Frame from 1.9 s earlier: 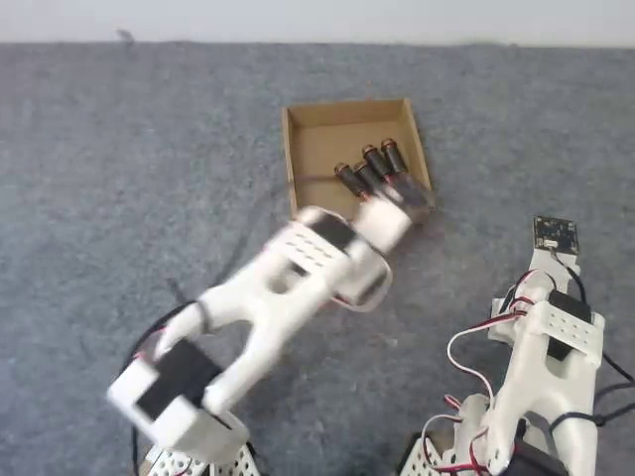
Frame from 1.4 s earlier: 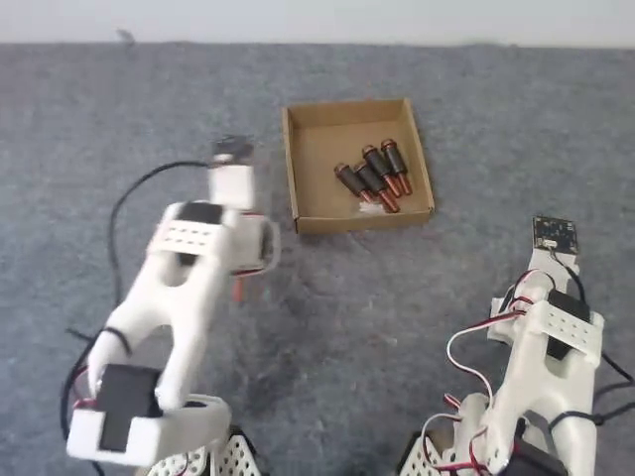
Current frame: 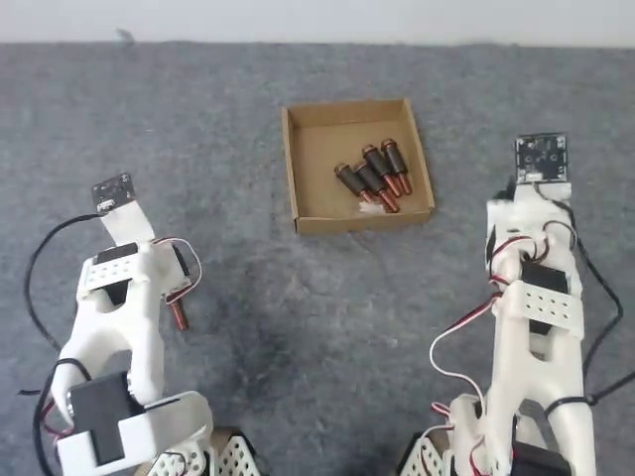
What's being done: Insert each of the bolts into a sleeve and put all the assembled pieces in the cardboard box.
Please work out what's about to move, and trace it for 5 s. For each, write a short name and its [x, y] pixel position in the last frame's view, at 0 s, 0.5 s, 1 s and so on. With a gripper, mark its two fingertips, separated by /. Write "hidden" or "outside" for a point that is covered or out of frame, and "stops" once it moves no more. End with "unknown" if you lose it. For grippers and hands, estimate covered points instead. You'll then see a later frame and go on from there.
copper bolt: [175, 305] [174, 305] [174, 305] [174, 305] [174, 305] [174, 305] [192, 282] [226, 211] [258, 168] [287, 160] [308, 159]
black sleeve: [512, 193] [454, 161] [395, 129] [356, 126] [347, 170] [338, 213] [332, 232] stops
left gripper: [164, 297]/[178, 293] [164, 297]/[178, 293] [164, 297]/[178, 293] [164, 296]/[178, 292] [164, 296]/[178, 292] [165, 296]/[178, 292] [183, 272]/[197, 270] [218, 199]/[233, 199] [250, 157]/[265, 159] [278, 151]/[294, 154] [299, 152]/[315, 155]
right gripper: [503, 193]/[522, 195] [444, 162]/[464, 160] [385, 130]/[406, 125] [346, 128]/[367, 122] [337, 172]/[358, 165] [328, 216]/[349, 209] [322, 235]/[343, 228] stops

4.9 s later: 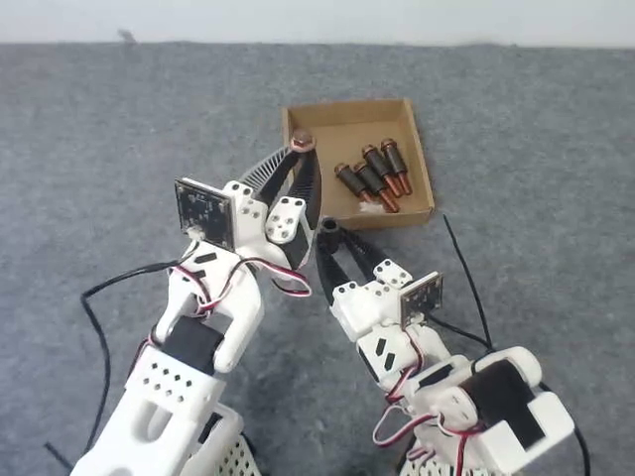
copper bolt: [304, 156] [325, 174] [325, 186] [325, 188] [325, 187] [327, 188] [328, 188] [323, 193] [324, 221] [327, 233] [329, 235]
left gripper: [295, 148]/[311, 151] [316, 167]/[332, 172] [316, 179]/[332, 183] [316, 181]/[331, 185] [316, 180]/[331, 185] [318, 181]/[333, 186] [319, 182]/[334, 187] [313, 186]/[328, 191] [314, 216]/[329, 221] [303, 219]/[350, 241] [299, 220]/[357, 243]

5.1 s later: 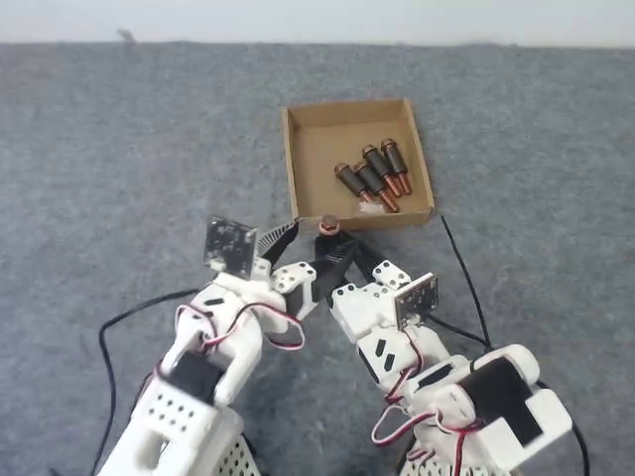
copper bolt: [329, 235] [329, 235] [334, 235] [347, 234] [373, 214] [391, 177] [400, 147] [396, 163] [393, 180] [399, 182] [400, 182]
black sleeve: [329, 240] [329, 240] [334, 240] [347, 239] [373, 218] [391, 178] [400, 145] [395, 159] [392, 176] [397, 177] [398, 177]
left gripper: [299, 220]/[357, 243] [233, 228]/[274, 237] [190, 249]/[197, 247] [182, 283]/[189, 281] [162, 287]/[170, 285] [169, 291]/[177, 289] stops
right gripper: [319, 240]/[340, 233] [319, 240]/[340, 233] [324, 239]/[346, 233] [337, 238]/[359, 232] [362, 216]/[385, 212] [380, 177]/[403, 174] [390, 144]/[411, 141] [386, 160]/[406, 157] [383, 175]/[404, 171] [405, 185]/[424, 181] [422, 220]/[437, 218]

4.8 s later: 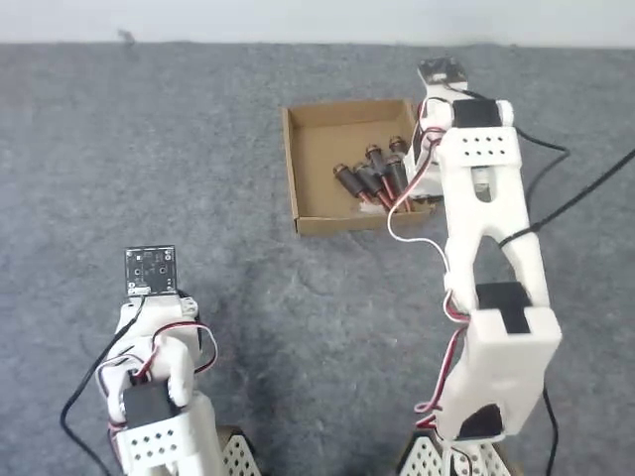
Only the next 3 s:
left gripper: [170, 292]/[178, 290] [170, 292]/[178, 290] [170, 292]/[178, 290] [170, 292]/[178, 290] [170, 296]/[178, 294] [177, 301]/[185, 299] [185, 306]/[192, 305]
right gripper: [418, 198]/[435, 196] [428, 252]/[441, 251] [438, 303]/[447, 302] [427, 304]/[435, 304] [425, 319]/[433, 318] stops

